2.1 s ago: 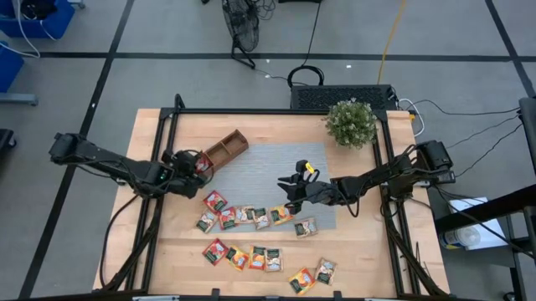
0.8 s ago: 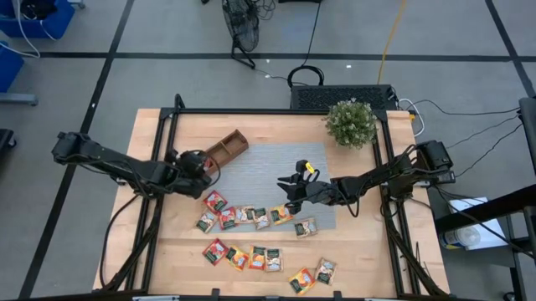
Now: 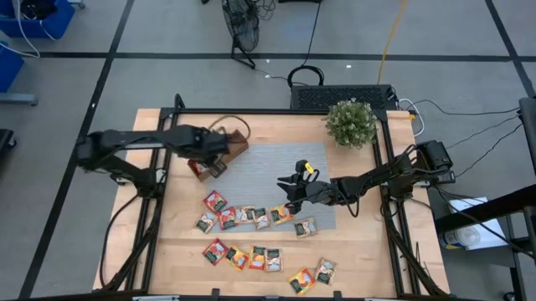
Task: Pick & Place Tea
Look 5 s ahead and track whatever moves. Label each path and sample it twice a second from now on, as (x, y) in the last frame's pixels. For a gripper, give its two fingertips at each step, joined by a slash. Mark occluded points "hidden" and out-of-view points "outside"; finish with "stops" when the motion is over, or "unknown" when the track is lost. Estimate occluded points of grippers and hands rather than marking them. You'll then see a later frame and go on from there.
robot's left gripper: (207, 157)/(209, 158) (209, 165)/(209, 166) (206, 170)/(206, 170) (205, 170)/(205, 170) (203, 172)/(203, 172) (199, 170)/(199, 170) (196, 167)/(197, 167) (218, 164)/(219, 165) (220, 180)/(222, 183) (205, 194)/(213, 200) (204, 201)/(210, 206)
robot's right gripper: (276, 182)/(276, 179) (276, 182)/(277, 179) (276, 183)/(277, 179) (276, 183)/(277, 179) (276, 183)/(277, 179) (276, 183)/(277, 179) (276, 182)/(277, 179) (277, 184)/(277, 181) (272, 203)/(271, 198) stops

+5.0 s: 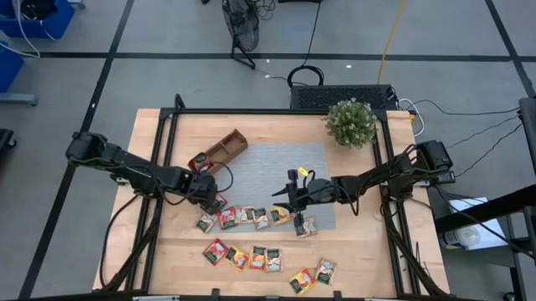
red tea packet: (215, 201) (217, 203) (219, 204) (221, 208) (223, 212) hidden hidden hidden hidden hidden (255, 171)
robot's left gripper: (204, 201)/(210, 206) (204, 203)/(210, 208) (209, 202)/(214, 207) (213, 204)/(213, 204) (224, 206)/(224, 207) (228, 215)/(229, 223) (226, 217)/(228, 228) (226, 223)/(226, 225) (240, 183)/(240, 183) (247, 168)/(247, 169) (253, 167)/(253, 167)
robot's right gripper: (271, 204)/(270, 196) (271, 204)/(270, 197) (271, 204)/(270, 197) (271, 204)/(270, 196) (271, 203)/(270, 197) (271, 201)/(270, 194) (271, 201)/(270, 194) (271, 201)/(270, 194) (268, 198)/(268, 191) (261, 180)/(262, 172) (258, 179)/(258, 172)

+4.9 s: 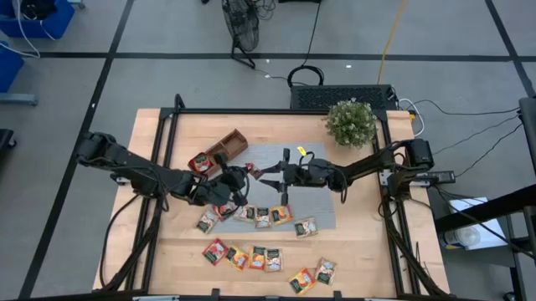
red tea packet: (254, 171) (256, 172) (272, 180) (281, 200) (278, 210) (273, 209) (268, 209) hidden (250, 180) (244, 178) (245, 178)
robot's left gripper: (251, 167)/(252, 167) (257, 169)/(257, 169) (254, 166)/(255, 170) (269, 190)/(268, 197) (275, 201)/(271, 213) (277, 202)/(273, 213) (275, 204)/(275, 205) (263, 185)/(263, 185) (249, 181)/(249, 181) (237, 176)/(237, 176) (237, 177)/(237, 177)
robot's right gripper: (258, 179)/(259, 172) (258, 175)/(258, 172) (271, 183)/(271, 183) (283, 204)/(283, 204) (275, 210)/(275, 210) (271, 209)/(271, 209) (272, 209)/(272, 209) (281, 205)/(280, 201) (265, 181)/(265, 179) (260, 180)/(259, 175) (248, 185)/(247, 175)

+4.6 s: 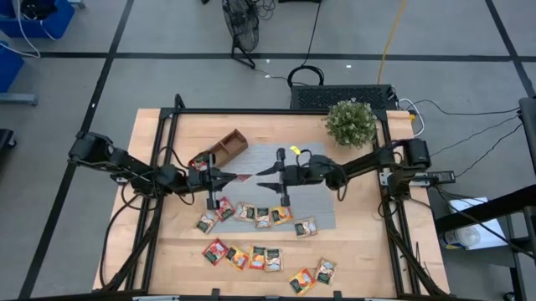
red tea packet: (242, 177) (245, 178) (249, 179) (252, 181) (259, 183) (262, 184) (261, 184) (261, 184) hidden hidden hidden
robot's left gripper: (237, 176)/(237, 176) (237, 177)/(237, 177) (238, 178)/(238, 178) (238, 173)/(238, 176) (254, 173)/(255, 177) (255, 175)/(257, 186) (260, 177)/(262, 188) (261, 179)/(261, 180) (231, 160)/(231, 160) (206, 161)/(206, 161) (204, 165)/(204, 165)
robot's right gripper: (255, 183)/(255, 175) (248, 183)/(247, 176) (247, 178)/(247, 178) (261, 177)/(261, 177) (264, 178)/(264, 178) (269, 181)/(269, 181) stops

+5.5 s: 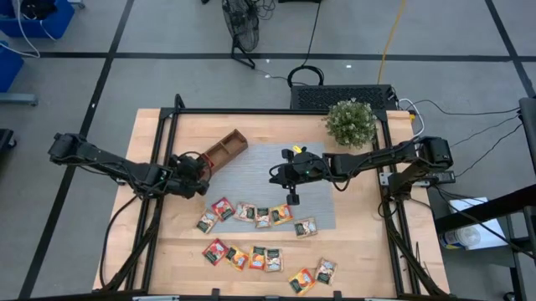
red tea packet: (223, 209) (223, 209) (223, 209) (223, 209) (223, 209) (223, 209) (223, 209) (223, 209) (222, 210) (227, 209) (234, 204)
robot's left gripper: (204, 167)/(206, 168) (200, 161)/(204, 164) (195, 162)/(200, 164) (197, 165)/(201, 167) (209, 164)/(212, 168) (221, 187)/(222, 193) (221, 186)/(221, 192) (214, 167)/(216, 173) (215, 168)/(216, 173) (214, 168)/(216, 174) (216, 182)/(217, 188)
robot's right gripper: (268, 182)/(268, 182) (269, 182)/(269, 182) (269, 182)/(269, 182) (269, 182)/(269, 182) (270, 192)/(270, 192) (280, 210)/(280, 210) (265, 216)/(262, 207) (233, 210)/(228, 200) (226, 210)/(222, 201) (236, 206)/(233, 197) (240, 207)/(238, 199)

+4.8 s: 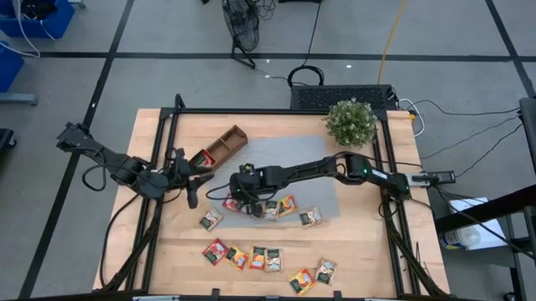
red tea packet: (234, 203) (234, 204) (234, 204) (234, 204) (234, 204) (236, 201) (244, 187) (252, 172) (259, 160) stops
robot's left gripper: (214, 171)/(216, 176) (224, 191)/(225, 197) (226, 195)/(228, 203) (228, 197)/(232, 204) (228, 200)/(233, 207) (229, 200)/(229, 201) (242, 181)/(242, 181) (254, 155)/(254, 155) stops
robot's right gripper: (243, 197)/(242, 188) (253, 214)/(250, 206) (284, 204)/(281, 195) (294, 203)/(291, 194) (294, 204)/(292, 196) (294, 204)/(292, 196) (293, 202)/(291, 194) (274, 175)/(275, 167) (262, 172)/(262, 164) (257, 169)/(258, 162) (261, 169)/(261, 169)

